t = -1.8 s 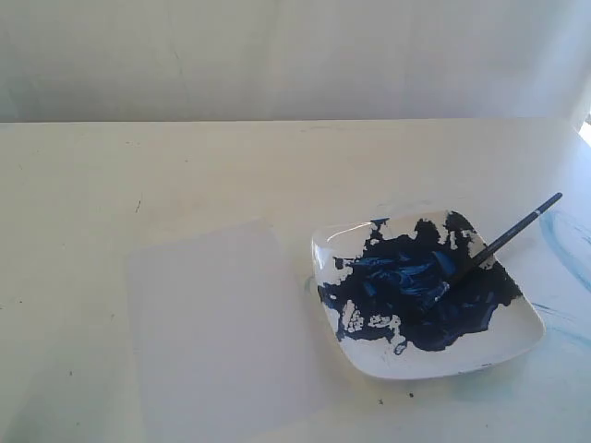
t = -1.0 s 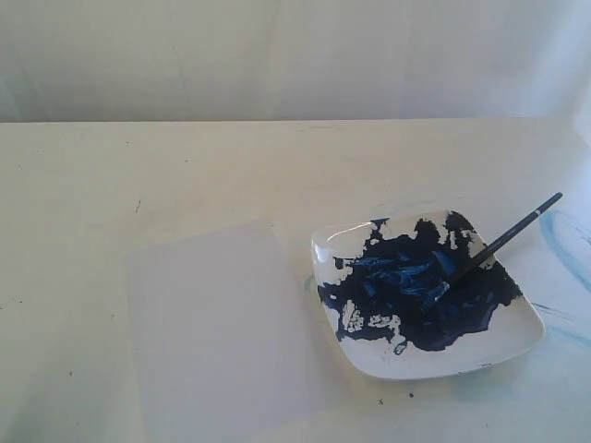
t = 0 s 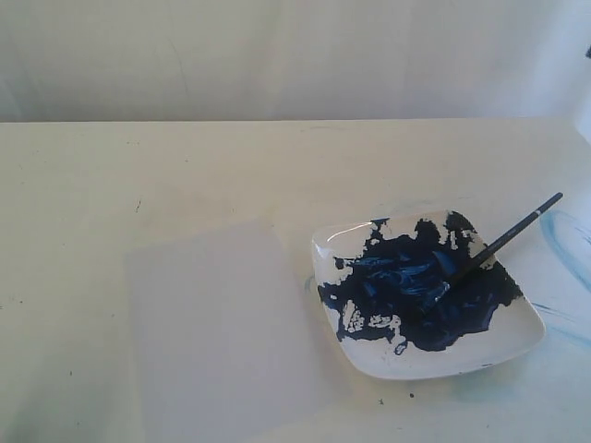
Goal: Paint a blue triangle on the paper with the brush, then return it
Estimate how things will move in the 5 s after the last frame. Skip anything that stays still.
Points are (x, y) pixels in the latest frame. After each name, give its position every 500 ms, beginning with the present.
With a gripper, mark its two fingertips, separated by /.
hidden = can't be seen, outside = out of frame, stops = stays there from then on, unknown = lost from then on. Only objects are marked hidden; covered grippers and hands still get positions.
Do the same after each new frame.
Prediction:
black paintbrush: (490, 252) (490, 252) (490, 252) (490, 252) (490, 252) (490, 252) (490, 252) (490, 252) (489, 252) (488, 249) (506, 219)
robot's right gripper: outside (589, 187)/(589, 187) (522, 202)/(542, 234) (500, 213)/(520, 247) (501, 214)/(518, 247) (505, 215)/(521, 246) (503, 217)/(516, 242) (495, 224)/(507, 249) (499, 229)/(507, 246) (502, 231)/(506, 238) (523, 189)/(527, 196)

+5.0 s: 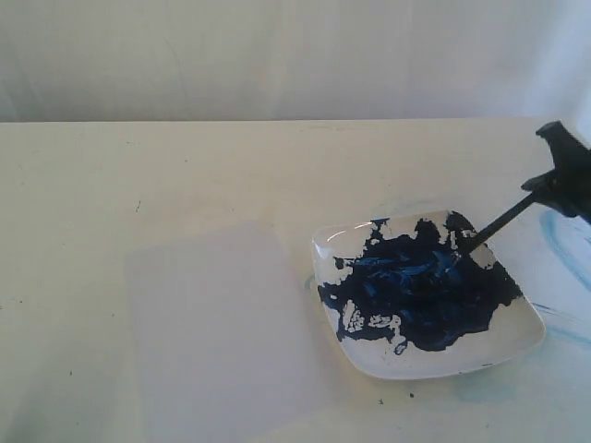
black paintbrush: (506, 219) (499, 167) (492, 114) (469, 116) (445, 117) (422, 118) (448, 130) (474, 142) (490, 153) stops
robot's right gripper: (523, 189)/(527, 196) (533, 82)/(539, 87) (487, 60)/(493, 62) (522, 20)/(530, 19) (487, 33)/(494, 31) (394, 69)/(401, 65) (419, 131)/(427, 126) (451, 134)/(459, 130) (462, 122)/(468, 118) (457, 133)/(463, 130) (460, 122)/(466, 119)

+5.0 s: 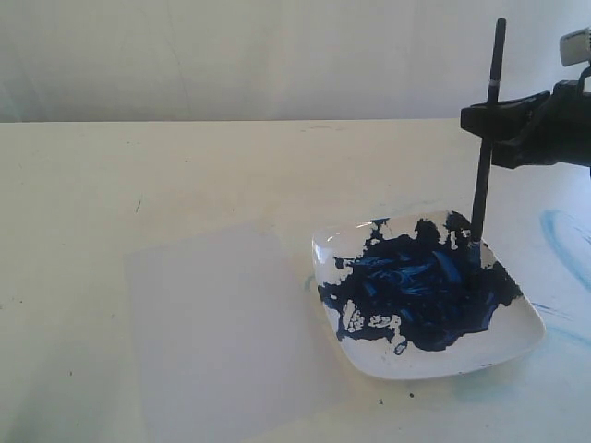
black paintbrush: (486, 155) (489, 136) (493, 117) (467, 94) (423, 68) (394, 71) (375, 79) stops
robot's left gripper: outside outside outside outside outside outside outside outside outside outside (98, 258)/(100, 258)
robot's right gripper: (460, 122)/(466, 119) (464, 119)/(470, 117) (496, 25)/(503, 27) (495, 40)/(503, 44) outside outside stops

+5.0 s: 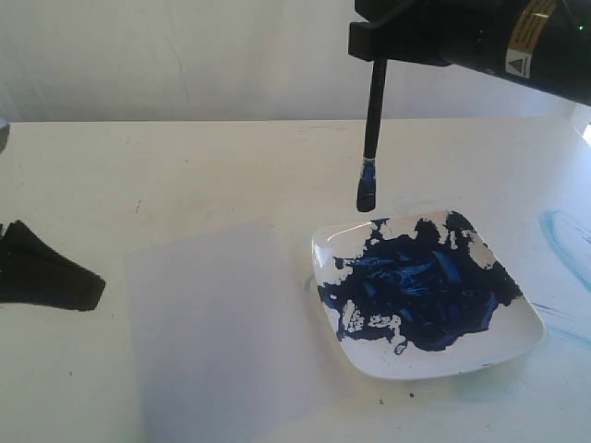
black paintbrush: (379, 79) (354, 94) (344, 103) (307, 111) (247, 119) (229, 120) (219, 127) (202, 135) (188, 134) (194, 133) (197, 142)
robot's left gripper: (98, 258)/(100, 258) (103, 208)/(105, 208) (114, 175)/(117, 174) (136, 192)/(139, 192) (138, 221)/(141, 221) (146, 234)/(149, 234) (148, 239)/(150, 238) stops
robot's right gripper: outside (332, 26)/(341, 23) (330, 34)/(339, 32) (273, 32)/(281, 29) (211, 93)/(218, 87) (194, 91)/(201, 86) (185, 108)/(192, 103) (174, 95)/(181, 90) (160, 103)/(164, 98) (161, 108)/(165, 102) (168, 117)/(171, 112)

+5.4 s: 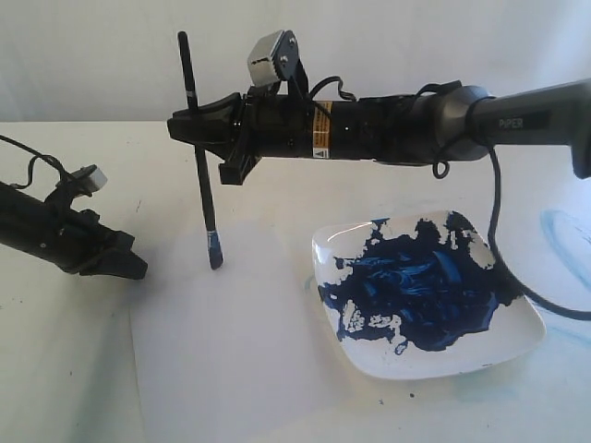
black paintbrush: (199, 150) (188, 161) (152, 179) (139, 178) (163, 127) (186, 77) (174, 94) (153, 127) (149, 142) (159, 156) (167, 160)
robot's right gripper: (168, 126)/(171, 121) (161, 133)/(164, 127) (113, 157)/(117, 150) (94, 167)/(98, 160) (89, 150)/(93, 143) (136, 13)/(144, 10) (98, 42)/(110, 40) (129, 72)/(140, 72) (130, 99)/(142, 98) (143, 114)/(155, 113) (152, 118)/(164, 118)

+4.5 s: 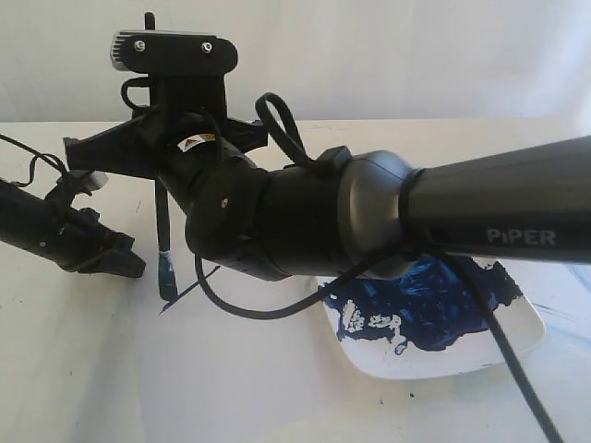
black paintbrush: (159, 156) (166, 160) (170, 165) (163, 171) (150, 172) (146, 172) (145, 175) (145, 179) (173, 180) (212, 179) (243, 170)
robot's right gripper: (143, 114)/(155, 113) (151, 116)/(162, 116) (161, 123)/(172, 123) (152, 128)/(163, 128) (133, 132)/(144, 130) (127, 133)/(138, 131) (124, 141)/(135, 138) (123, 144)/(134, 141) (145, 150)/(156, 147) (204, 142)/(215, 141) (242, 134)/(253, 132)

